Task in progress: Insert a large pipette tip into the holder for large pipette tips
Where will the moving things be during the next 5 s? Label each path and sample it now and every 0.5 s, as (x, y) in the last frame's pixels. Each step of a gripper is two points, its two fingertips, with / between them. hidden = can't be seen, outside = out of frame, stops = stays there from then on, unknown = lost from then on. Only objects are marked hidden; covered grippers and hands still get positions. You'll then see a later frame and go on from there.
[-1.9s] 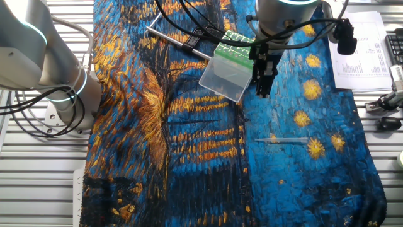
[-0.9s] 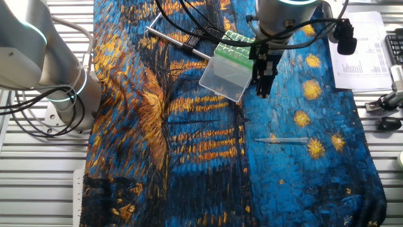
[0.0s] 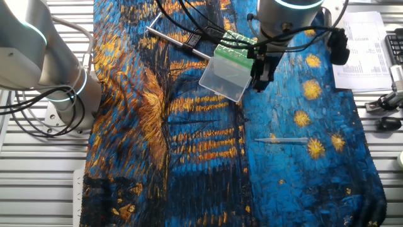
gripper: (258, 67)/(256, 90) (257, 84)/(257, 89) (267, 98)/(267, 98) (275, 106)/(275, 106) (289, 110)/(289, 110) (289, 111)/(289, 111) (291, 111)/(291, 111) (290, 112)/(290, 112) (294, 124)/(294, 124) (298, 132)/(298, 132) (297, 134)/(297, 134)

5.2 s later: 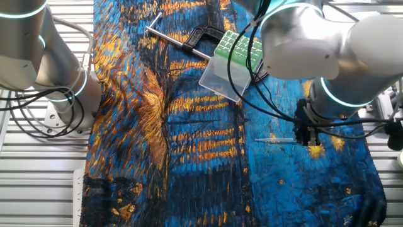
large translucent pipette tip: (283, 140) (283, 140) (283, 140) (283, 140) (283, 140) (283, 140) (283, 140) (283, 140) (283, 140) (284, 137) (285, 132)
gripper: (296, 133)/(296, 137) (294, 133)/(295, 139) (294, 132)/(295, 139) (295, 135)/(296, 142) (299, 136)/(300, 142) (299, 137)/(300, 143) (301, 136)/(302, 143) (300, 136)/(301, 142) (301, 137)/(301, 143) (301, 138)/(301, 141) (304, 133)/(305, 136)

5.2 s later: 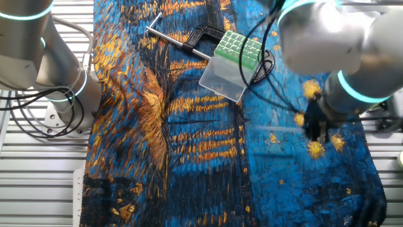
large translucent pipette tip: (286, 130) (283, 109) (280, 96) (279, 91) (281, 91) (283, 91) (287, 68) (291, 55) (293, 56) (294, 51) (294, 43)
gripper: (305, 128)/(305, 132) (303, 111)/(303, 114) (305, 94)/(306, 98) (301, 88)/(301, 92) (301, 88)/(302, 91) (301, 81)/(303, 84) (304, 51)/(306, 54) (300, 41)/(303, 43) (299, 38)/(303, 39) (297, 20)/(301, 21) (291, 1)/(295, 1)

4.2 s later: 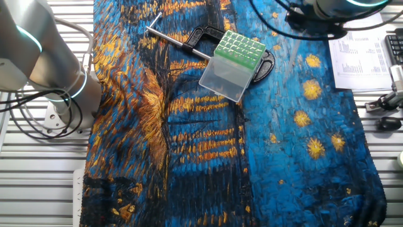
large translucent pipette tip: (293, 56) (294, 48) (295, 40) (289, 36) (282, 34) hidden hidden hidden hidden hidden hidden
gripper: (299, 28)/(302, 29) (293, 8)/(297, 8) outside outside outside outside outside outside outside outside outside

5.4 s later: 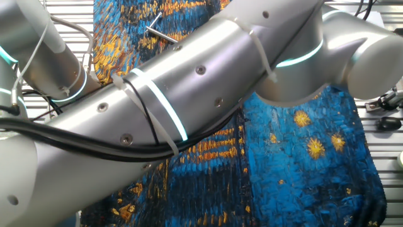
gripper: outside outside outside (242, 4)/(245, 3) (244, 9)/(247, 7) (242, 11)/(250, 7) (236, 13)/(249, 7) (236, 2)/outside outside outside outside/(257, 0)

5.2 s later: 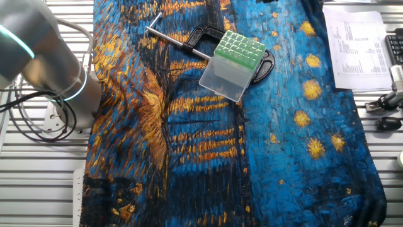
gripper: outside/(258, 1) outside/(257, 1) outside/(256, 0) (256, 9)/(256, 9) (257, 36)/(258, 41) (254, 63)/(255, 69) (255, 65)/(254, 72) (256, 82)/(257, 89) (261, 88)/(262, 96) (265, 88)/(265, 95) (266, 88)/(267, 96)

